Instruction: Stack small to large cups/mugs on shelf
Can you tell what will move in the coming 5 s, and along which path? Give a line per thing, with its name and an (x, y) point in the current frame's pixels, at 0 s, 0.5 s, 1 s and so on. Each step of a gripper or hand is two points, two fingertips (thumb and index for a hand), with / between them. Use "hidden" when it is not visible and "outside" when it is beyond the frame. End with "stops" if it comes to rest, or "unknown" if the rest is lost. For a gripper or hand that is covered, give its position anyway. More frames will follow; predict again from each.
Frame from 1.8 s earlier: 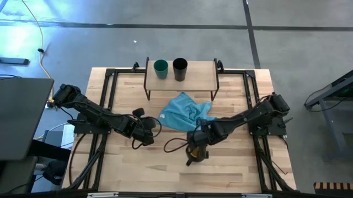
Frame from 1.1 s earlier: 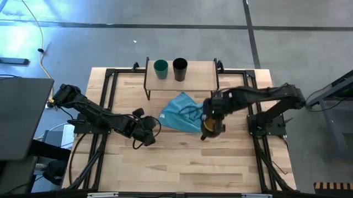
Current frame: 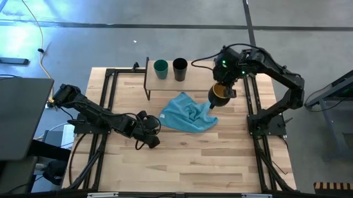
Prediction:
black mug with yellow interior: (219, 96) (216, 94) (213, 93) (211, 89) (210, 86) (207, 82) (203, 77) (202, 72) stops
human hand: outside outside outside outside outside outside outside (236, 196)/(230, 186) (235, 191)/(228, 181) (233, 187)/(226, 177) (231, 185)/(224, 176)
robot's right gripper: (218, 84)/(218, 84) (217, 81)/(217, 81) (213, 81)/(213, 81) (211, 79)/(211, 79) (207, 74)/(207, 74) (205, 70)/(205, 70) (199, 62)/(199, 62) (200, 62)/(200, 62) (200, 59)/(200, 59) (199, 58)/(199, 58) (198, 61)/(198, 61)

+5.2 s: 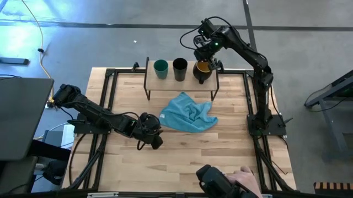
human hand: (231, 184)/(223, 175) (229, 185)/(221, 176) (229, 185)/(220, 176) (228, 185)/(220, 175) (227, 185)/(217, 175) (227, 185)/(217, 175) (227, 185)/(217, 175) (227, 185)/(217, 174) (226, 184)/(215, 172) (224, 184)/(212, 173) (223, 186)/(211, 175)

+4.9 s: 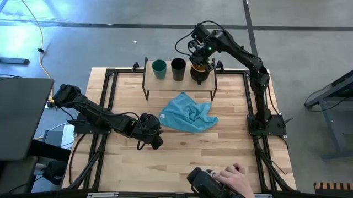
human hand: (223, 185)/(211, 174) (223, 189)/(211, 178) (223, 189)/(211, 177) (223, 189)/(212, 177) (225, 190)/(214, 179) (229, 193)/(219, 183) (236, 197)/(227, 190) outside outside outside outside
robot's left gripper: (162, 129)/(163, 132) (161, 129)/(163, 132) (161, 129)/(163, 132) (162, 129)/(163, 132) (162, 129)/(163, 132) (162, 129)/(163, 132) (162, 129)/(163, 132) (164, 129)/(165, 133) (169, 128)/(170, 132) (169, 122)/(170, 126) (170, 121)/(172, 125)
robot's right gripper: (195, 63)/(194, 62) (194, 64)/(194, 63) (194, 65)/(193, 64) (194, 65)/(193, 64) (196, 63)/(195, 61) (196, 61)/(195, 60) (198, 57)/(198, 56) (205, 41)/(205, 39) (217, 40)/(218, 38) (224, 48)/(224, 46) (242, 60)/(242, 60)

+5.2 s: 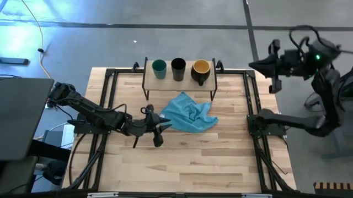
robot's left gripper: (171, 121)/(172, 124) (169, 110)/(171, 113) (159, 93)/(162, 96) (148, 86)/(151, 88) stops
robot's right gripper: (248, 64)/(248, 64) (254, 65)/(254, 65) (254, 65)/(254, 65) (257, 70)/(257, 70) (241, 78)/(241, 78) (234, 80)/(234, 80) (231, 80)/(231, 80) (232, 79)/(232, 79) (232, 79)/(232, 79) (230, 82)/(230, 82) (223, 93)/(223, 93)

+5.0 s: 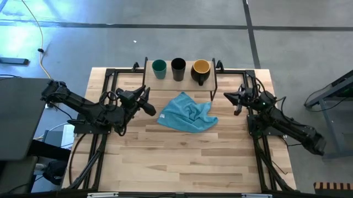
robot's left gripper: (146, 85)/(150, 87) (146, 85)/(150, 87) (146, 85)/(150, 87) (146, 85)/(150, 87) (146, 85)/(150, 87) (146, 85)/(150, 87) (146, 85)/(150, 87) (149, 86)/(152, 89) (139, 82)/(142, 85) (134, 79)/(137, 82) (137, 69)/(140, 73)
robot's right gripper: (223, 93)/(223, 93) (221, 100)/(221, 100) (220, 106)/(220, 106) (220, 113)/(220, 113) (225, 113)/(225, 113) (224, 112)/(224, 112) (224, 111)/(224, 111) stops

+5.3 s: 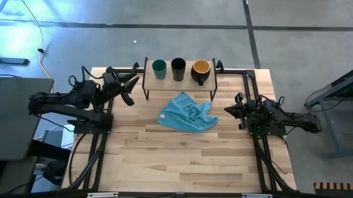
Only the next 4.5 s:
robot's left gripper: (138, 73)/(140, 76) (130, 76)/(132, 78) (128, 75)/(130, 78) (127, 78)/(129, 80) (129, 82)/(131, 84) (127, 86)/(128, 89) (129, 90)/(130, 93) (132, 94)/(133, 97) (130, 92)/(130, 96) (132, 99)/(131, 102)

